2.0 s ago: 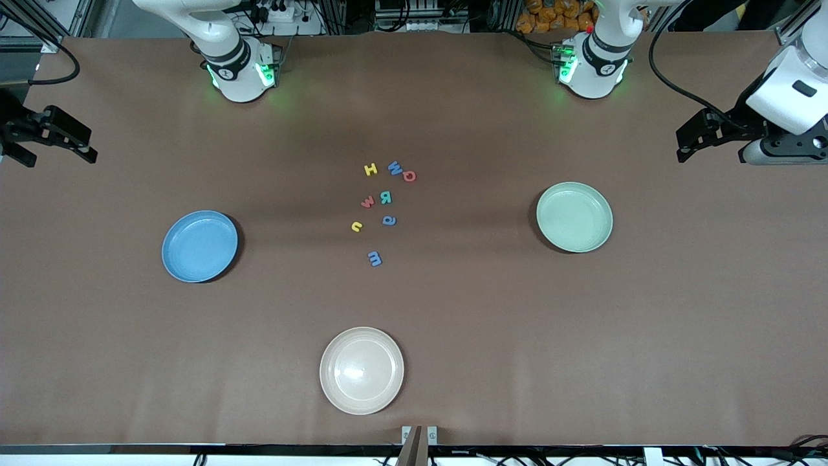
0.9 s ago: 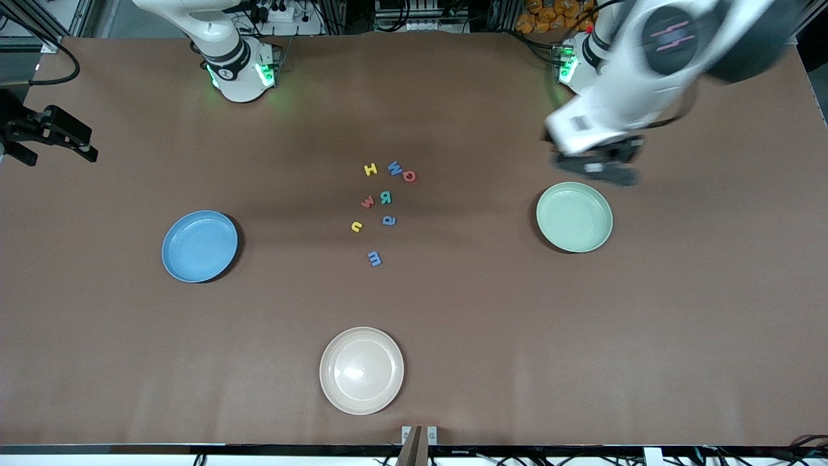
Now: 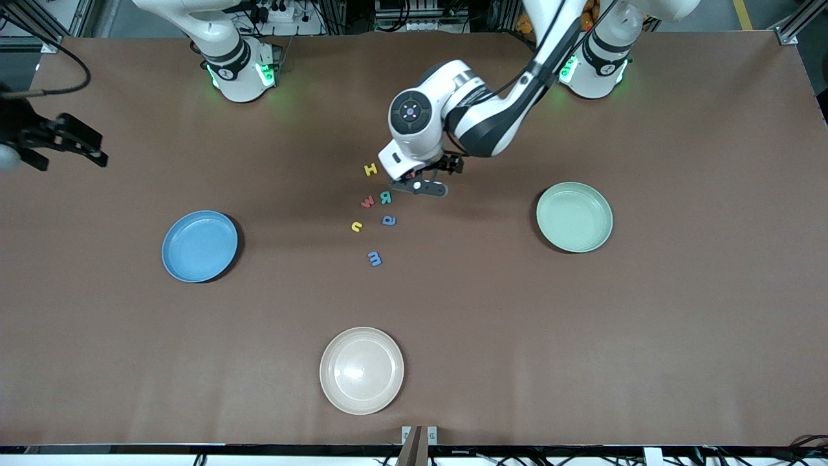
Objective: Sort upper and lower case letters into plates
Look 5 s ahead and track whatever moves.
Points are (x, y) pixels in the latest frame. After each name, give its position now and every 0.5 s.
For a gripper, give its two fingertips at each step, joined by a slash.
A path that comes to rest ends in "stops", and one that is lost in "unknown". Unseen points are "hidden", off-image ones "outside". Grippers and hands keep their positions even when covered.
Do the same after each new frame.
robot's left gripper: (414, 164)/(449, 170) (382, 163)/(413, 172) (371, 147)/(392, 167) (386, 157)/(401, 181) (387, 158)/(401, 182) (389, 162)/(399, 178) (389, 164)/(396, 174) (394, 164)/(401, 174) (422, 171)/(432, 182) (473, 184)/(483, 196) (517, 192)/(528, 203)
robot's right gripper: (52, 167)/(106, 163) (91, 187)/(142, 185) (94, 187)/(144, 187) (95, 187)/(145, 187) (95, 187)/(145, 187) (126, 196)/(174, 201) (143, 210)/(187, 220) (145, 227)/(183, 240) (195, 246)/(232, 258) (262, 247)/(293, 263) (318, 229)/(344, 249)

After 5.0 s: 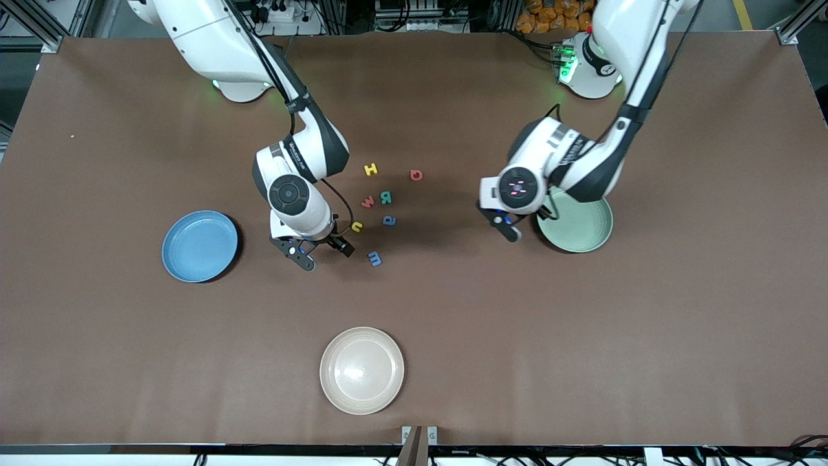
yellow letter u: (357, 227) (357, 227) (357, 227) (357, 227) (357, 227) (355, 228) hidden hidden hidden (201, 264) (201, 264)
robot's left gripper: (521, 192)/(531, 203) (548, 193)/(559, 202) (554, 193)/(568, 205) (537, 186)/(564, 205) (490, 172)/(519, 188) (434, 157)/(466, 161) (403, 163)/(435, 159) (396, 165)/(425, 161) (401, 175)/(428, 171) (403, 176)/(423, 172) (405, 176)/(420, 173)
robot's right gripper: (319, 229)/(344, 249) (336, 223)/(361, 242) (344, 212)/(370, 229) (343, 216)/(368, 232) (348, 220)/(365, 231) (353, 223)/(361, 228) (310, 243)/(318, 248) (228, 248)/(237, 253) (186, 239)/(201, 245) (172, 235)/(207, 248) (194, 245)/(230, 257)

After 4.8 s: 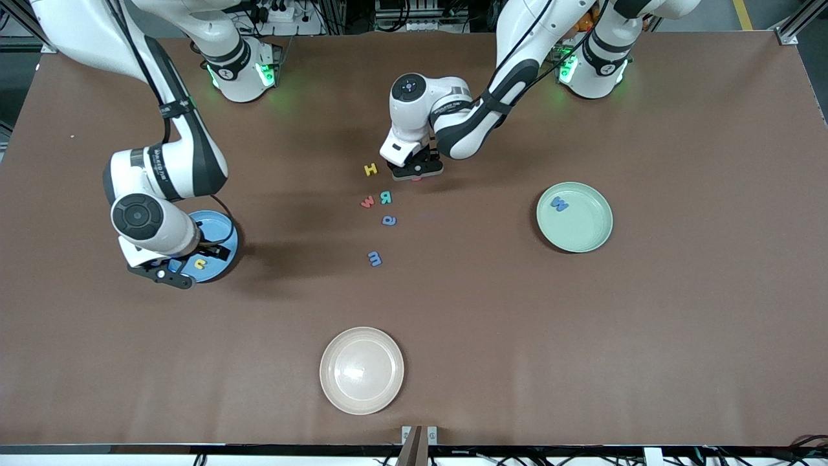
red letter Q: (415, 175) (415, 175) hidden hidden hidden hidden hidden hidden hidden hidden (569, 219)
robot's left gripper: (404, 176)/(420, 173) (407, 176)/(418, 174) (410, 181)/(422, 179) (437, 193)/(449, 193) (479, 192)/(492, 195) (536, 206)/(548, 211) (561, 209)/(573, 216) (563, 209)/(574, 216) (568, 209)/(581, 219) (559, 204)/(586, 224) (501, 192)/(532, 205)
robot's right gripper: (183, 242)/(219, 254) (212, 248)/(247, 260) (244, 246)/(278, 260) (287, 238)/(320, 251) (342, 223)/(375, 233) (374, 220)/(406, 227) (377, 216)/(407, 223) (379, 217)/(406, 223) (388, 219)/(400, 222) (334, 240)/(347, 245) (217, 245)/(231, 251)

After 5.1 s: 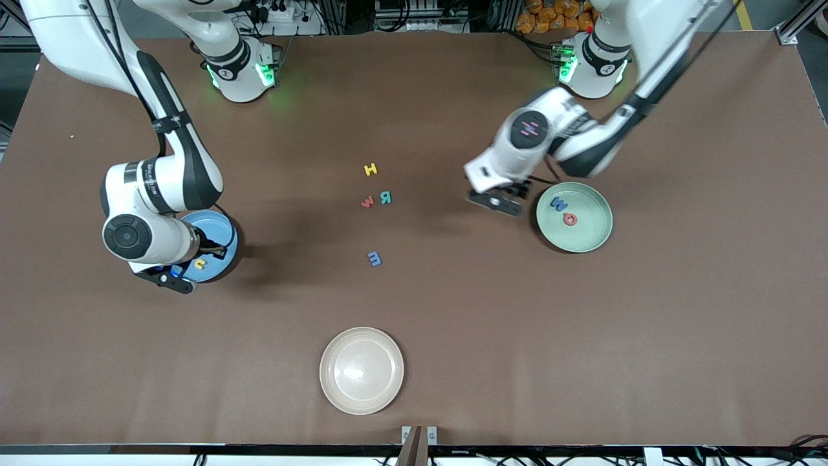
robot's left gripper: (479, 185)/(511, 197) (411, 168)/(446, 170) (371, 162)/(403, 155) (364, 178)/(394, 168) (356, 175)/(385, 164) (359, 176)/(380, 168) (361, 175)/(376, 170) (363, 175)/(373, 171) (377, 187)/(387, 183) (419, 191)/(431, 190) (470, 200)/(482, 201)
robot's right gripper: (205, 242)/(218, 248) (197, 235)/(220, 242) (191, 233)/(225, 245) (192, 235)/(226, 246) (193, 237)/(228, 249) (200, 238)/(234, 250) (205, 240)/(238, 254) (220, 238)/(251, 255) (239, 233)/(268, 253) (280, 221)/(306, 242) (339, 197)/(361, 219)

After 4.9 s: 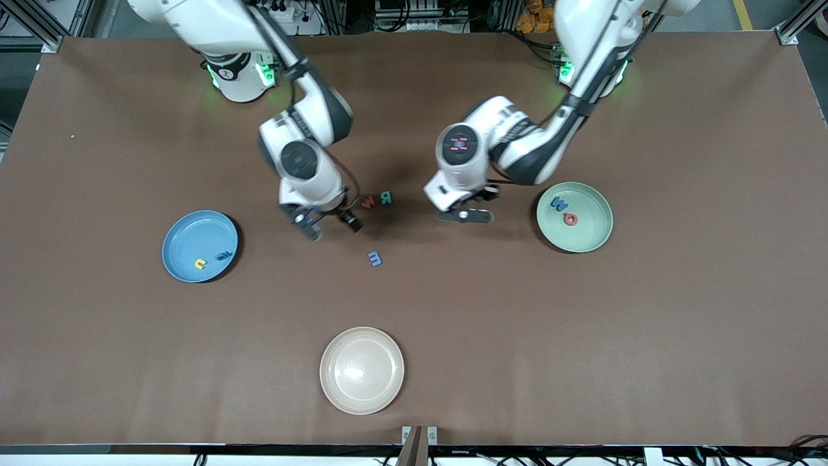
red letter w: (367, 202) hidden hidden hidden hidden hidden hidden hidden (195, 250) stops
robot's left gripper: (465, 199)/(477, 200) (509, 200)/(521, 203) (558, 201)/(570, 205) (571, 197)/(581, 203) (564, 194)/(586, 205) (551, 193)/(581, 208) (496, 190)/(528, 201) (437, 188)/(471, 194) (394, 190)/(427, 187) (371, 201)/(404, 197) (368, 199)/(394, 194)
robot's right gripper: (333, 200)/(356, 223) (350, 192)/(373, 212) (349, 190)/(371, 210) (353, 191)/(375, 211) (360, 199)/(375, 211) (367, 203)/(374, 209) (348, 218)/(355, 223) (275, 246)/(283, 252) (195, 252)/(204, 258) (182, 246)/(203, 258) (183, 245)/(212, 261)

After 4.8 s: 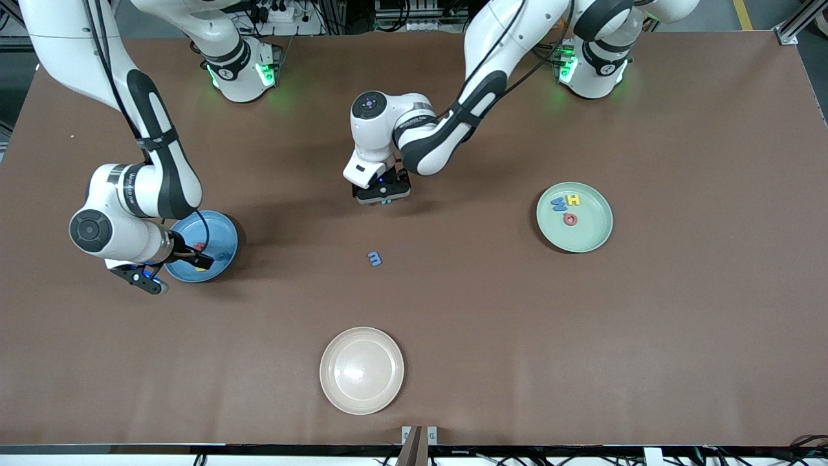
robot's left gripper: (365, 201)/(396, 195) (369, 201)/(390, 197) (373, 204)/(387, 201) (376, 204)/(385, 202) (389, 213)/(399, 211) (425, 214)/(435, 214) (493, 217)/(503, 219) (516, 201)/(526, 204) (565, 210)/(575, 214) (578, 207)/(586, 212) (574, 205)/(591, 215)
robot's right gripper: (180, 245)/(209, 260) (188, 248)/(215, 265) (201, 254)/(228, 274) (209, 258)/(235, 278) (222, 259)/(249, 278) (282, 269)/(316, 280) (326, 267)/(360, 260) (359, 256)/(391, 245) stops

